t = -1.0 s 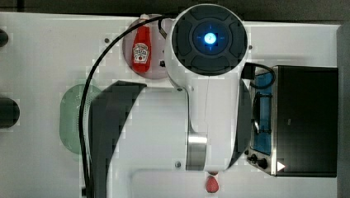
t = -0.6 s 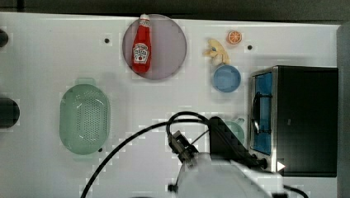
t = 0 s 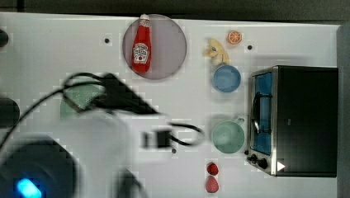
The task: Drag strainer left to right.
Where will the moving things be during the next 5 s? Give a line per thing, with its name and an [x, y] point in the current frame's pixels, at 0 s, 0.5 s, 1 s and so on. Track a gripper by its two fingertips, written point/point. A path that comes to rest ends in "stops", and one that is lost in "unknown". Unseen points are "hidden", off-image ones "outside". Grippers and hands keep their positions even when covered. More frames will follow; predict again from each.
green oval strainer: [85, 119] [85, 119] [85, 119] [85, 119] [85, 119] [88, 118] [96, 117] [114, 119] [131, 121] [149, 123] [169, 122]
gripper: [145, 135]/[114, 109] [83, 134]/[64, 110] [73, 134]/[67, 109] [84, 139]/[82, 117] [95, 132]/[94, 110] [108, 126]/[108, 104] [113, 125]/[114, 103] [131, 126]/[133, 105] [146, 128]/[149, 106] [164, 132]/[164, 111] [181, 128]/[182, 107]

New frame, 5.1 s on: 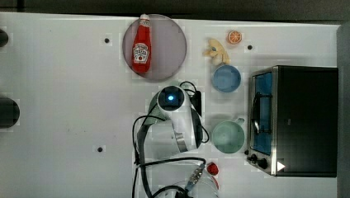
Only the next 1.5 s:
green oval strainer: [173, 122] [187, 121] stops
gripper: [185, 129]/[186, 107] [200, 128]/[201, 106] [196, 131]/[193, 109] [186, 136]/[175, 108]

